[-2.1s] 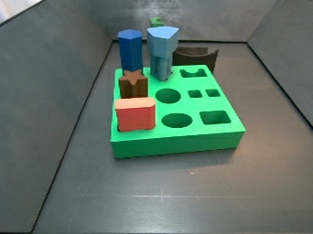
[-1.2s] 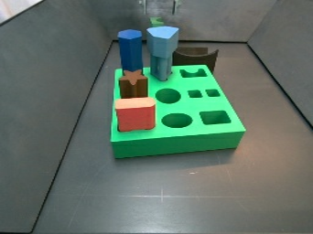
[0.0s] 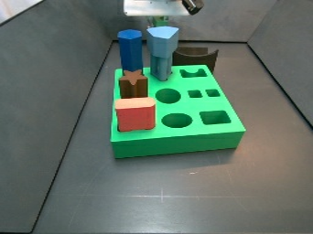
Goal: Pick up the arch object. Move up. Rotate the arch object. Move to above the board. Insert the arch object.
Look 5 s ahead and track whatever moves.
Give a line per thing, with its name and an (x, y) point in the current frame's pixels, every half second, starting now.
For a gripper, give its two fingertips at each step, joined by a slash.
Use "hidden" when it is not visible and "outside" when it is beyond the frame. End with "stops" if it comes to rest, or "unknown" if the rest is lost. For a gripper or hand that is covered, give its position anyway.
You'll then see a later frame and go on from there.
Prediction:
green arch block: (160, 35) (160, 32) (157, 26) (152, 13) (147, 1) (143, 0) (140, 0) (139, 4) (140, 24) (140, 43) (141, 52)
gripper: (163, 37)/(152, 37) (163, 34)/(153, 35) (163, 27)/(152, 28) (160, 14)/(148, 14) outside outside outside outside (146, 24)/(131, 24) (146, 45)/(133, 45) (155, 50)/(126, 50)

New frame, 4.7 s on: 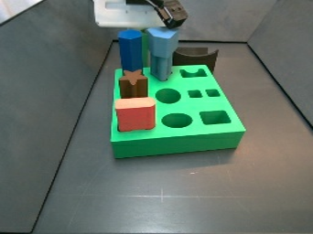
green arch block: (140, 51) (141, 53) (141, 53) (141, 53) (141, 53) (141, 53) (141, 53) (141, 53) (141, 53) (141, 50) (137, 29)
gripper: (146, 52)/(133, 52) (155, 44)/(125, 44) (155, 24)/(123, 24) (154, 26)/(124, 22) (151, 27)/(127, 21) (146, 29)/(131, 19) (141, 29)/(136, 19) (137, 32)/(139, 21) (138, 52)/(139, 40) (139, 55)/(140, 49) (134, 34)/(135, 29)

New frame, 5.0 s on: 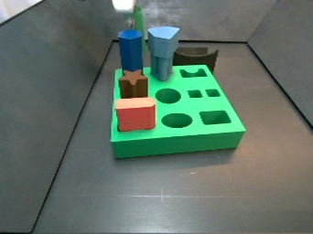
green arch block: (137, 29) (134, 11) hidden hidden hidden hidden hidden hidden hidden hidden (196, 0)
gripper: (134, 34)/(135, 29) (129, 11)/(130, 6) outside outside outside outside outside outside outside outside outside

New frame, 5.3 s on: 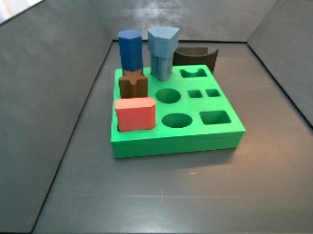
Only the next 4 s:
green arch block: hidden (218, 0) (222, 9) (215, 31) (200, 46) (194, 51) (195, 52) stops
gripper: outside outside (236, 6)/(216, 7) (228, 35)/(210, 35) (207, 52)/(190, 52) (204, 57)/(187, 57) (205, 56)/(189, 56) stops

